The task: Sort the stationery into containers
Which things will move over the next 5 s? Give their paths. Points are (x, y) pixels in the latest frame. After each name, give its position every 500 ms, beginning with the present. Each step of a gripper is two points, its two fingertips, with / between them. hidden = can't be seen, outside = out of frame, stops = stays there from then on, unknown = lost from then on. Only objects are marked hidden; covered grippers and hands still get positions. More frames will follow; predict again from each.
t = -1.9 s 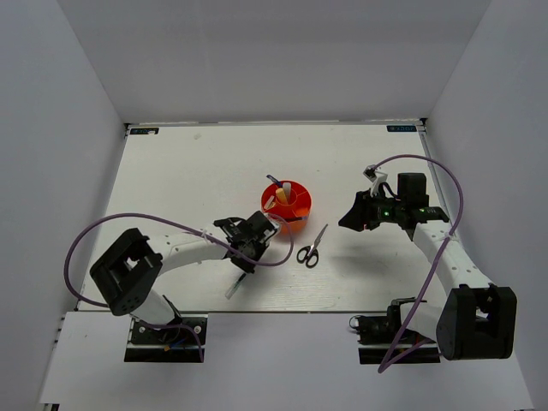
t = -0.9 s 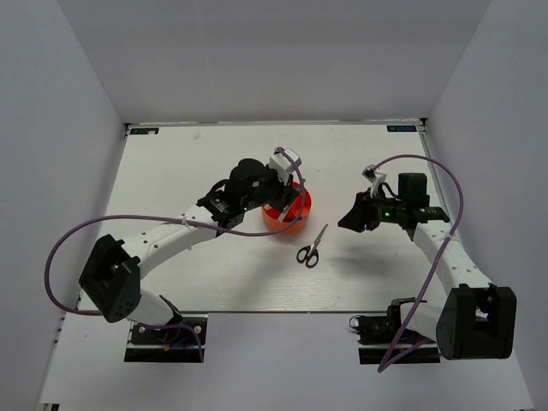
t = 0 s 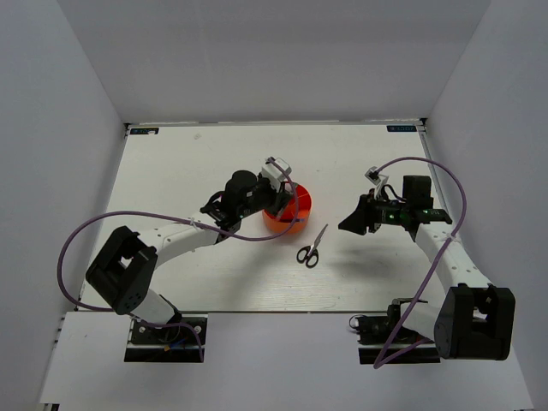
robot's left gripper: (292, 196)/(292, 196) (281, 193)/(293, 203) (241, 212)/(255, 222) (201, 254)/(217, 260) (200, 256)/(215, 261) (212, 260)/(213, 261) (249, 254)/(256, 257) (252, 256)/(260, 257) (237, 265)/(244, 267) (232, 270)/(236, 271) (235, 271)/(235, 271)
robot's right gripper: (339, 224)/(344, 220) (338, 230)/(345, 222) (335, 247)/(335, 247) (317, 255)/(317, 255) (313, 261)/(312, 259) (316, 263)/(315, 261) (329, 270)/(328, 265) (322, 274)/(319, 267) (314, 262)/(310, 256) (314, 264)/(311, 260) (318, 244)/(316, 240)

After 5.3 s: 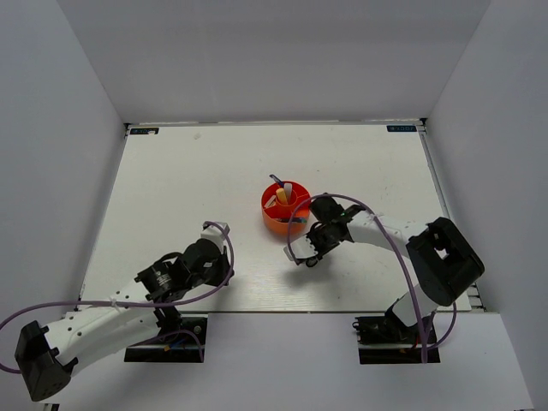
black-handled scissors: (312, 247) (312, 247) (312, 247) hidden hidden hidden hidden (273, 264) (274, 263) (277, 264) (279, 266)
robot's left gripper: (233, 272)/(233, 272) (230, 272)/(230, 272) (230, 273)/(230, 273) (230, 274)/(230, 274) (228, 274)/(228, 274) (231, 273)/(231, 273) (245, 266)/(245, 266) (257, 265)/(259, 265) (257, 269)/(259, 270) (263, 269)/(264, 269) (265, 271)/(265, 271)
robot's right gripper: (318, 246)/(315, 241) (313, 248)/(309, 244) (313, 257)/(309, 254) (304, 257)/(304, 256) (284, 262)/(284, 262) (268, 281)/(261, 273) (291, 266)/(291, 265) (318, 261)/(317, 256) (323, 265)/(322, 259) (325, 267)/(324, 259) (330, 267)/(329, 259)

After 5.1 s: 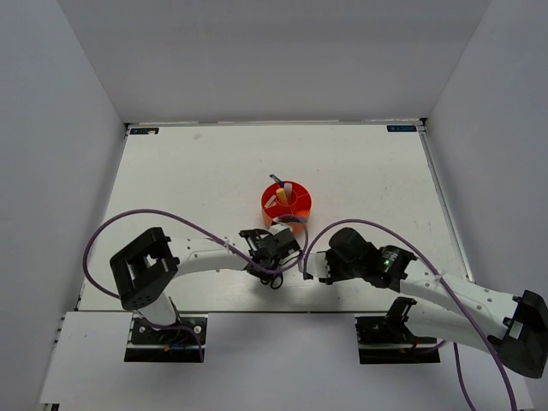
black-handled scissors: (280, 266) (287, 239) (291, 207) hidden hidden hidden (292, 192) (286, 197) (283, 203) (283, 206) (286, 210)
robot's left gripper: (264, 274)/(264, 274) (262, 251)/(262, 251) (263, 211)/(263, 211) (264, 187)/(264, 187) (284, 180)/(284, 180) (288, 179)/(288, 179) (284, 177)/(284, 177) (281, 184)/(281, 184) (280, 189)/(280, 189) (280, 194)/(280, 194) (286, 198)/(286, 198)
robot's right gripper: (331, 267)/(330, 258) (339, 259)/(339, 251) (356, 248)/(357, 240) (370, 244)/(372, 236) (376, 248)/(379, 241) (392, 250)/(392, 250) (406, 247)/(406, 247) (413, 246)/(413, 246) (412, 240)/(412, 240) stops

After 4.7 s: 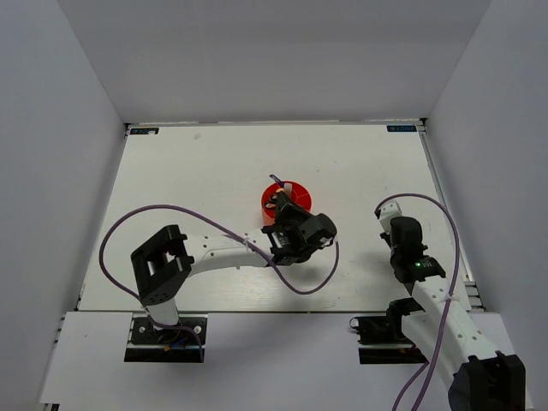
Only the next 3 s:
black-handled scissors: (283, 207) (287, 212) (288, 214) (289, 218) stops
robot's left gripper: (282, 194)/(282, 194) (286, 200)/(286, 200) (292, 196)/(288, 200) (296, 195)/(289, 202) (299, 199)/(292, 206) (307, 198)/(297, 208) (307, 180)/(298, 196)

